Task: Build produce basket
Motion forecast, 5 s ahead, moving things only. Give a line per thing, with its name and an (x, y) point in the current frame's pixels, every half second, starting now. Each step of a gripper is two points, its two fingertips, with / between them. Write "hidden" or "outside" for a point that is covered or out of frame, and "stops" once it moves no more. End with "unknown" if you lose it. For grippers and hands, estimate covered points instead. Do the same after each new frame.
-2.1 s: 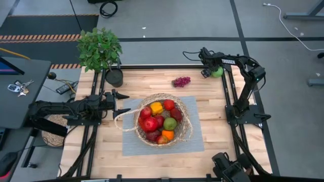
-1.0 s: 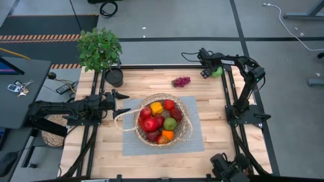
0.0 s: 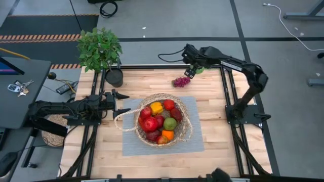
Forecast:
bright green apple: (198, 68) (187, 90) (176, 113) (167, 127) (160, 132) (157, 127) (158, 126) (158, 120) (165, 113) stops
robot's right gripper: (190, 70)/(197, 61) (179, 79)/(182, 67) (175, 120)/(169, 104) (163, 138)/(158, 121) (158, 148)/(153, 143) (157, 132)/(150, 134) (156, 131)/(150, 130) (154, 127)/(147, 115) (164, 121)/(160, 108) (161, 117)/(158, 102) (171, 88)/(173, 72)

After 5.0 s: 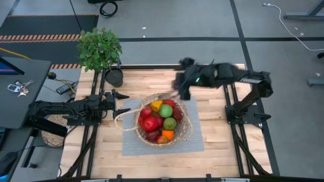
robot's right gripper: (171, 88)/(173, 72) (180, 67)/(186, 55) (184, 63)/(192, 54) (182, 81)/(186, 71) (181, 83)/(185, 73) (179, 80)/(183, 71) (177, 83)/(181, 75) (179, 83)/(183, 75) (179, 83)/(183, 75) (179, 81)/(182, 77) (179, 75)/(182, 70)

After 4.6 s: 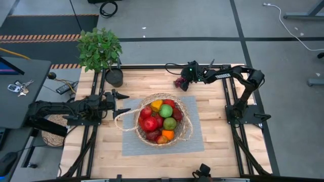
purple grape bunch: (182, 82) (182, 82) (183, 81) (183, 81) (183, 81) (181, 76) (179, 70) (179, 66) (169, 83) (153, 104) (149, 115)
robot's right gripper: (179, 81)/(182, 76) (179, 73)/(182, 69) (181, 80)/(183, 71) (182, 85)/(184, 76) (183, 87)/(185, 79) (182, 84)/(184, 78) (178, 76)/(179, 71) (180, 69)/(180, 61) (166, 90)/(165, 82) (155, 105)/(154, 97) (152, 118)/(149, 111)

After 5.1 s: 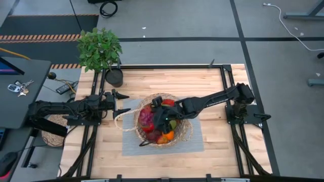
purple grape bunch: (148, 117) (156, 117) stops
robot's right gripper: (152, 119)/(150, 112) (153, 122)/(150, 109) (169, 113)/(168, 100) (192, 114)/(191, 101) (198, 113)/(197, 102) (199, 104)/(198, 95) (200, 110)/(197, 103) stops

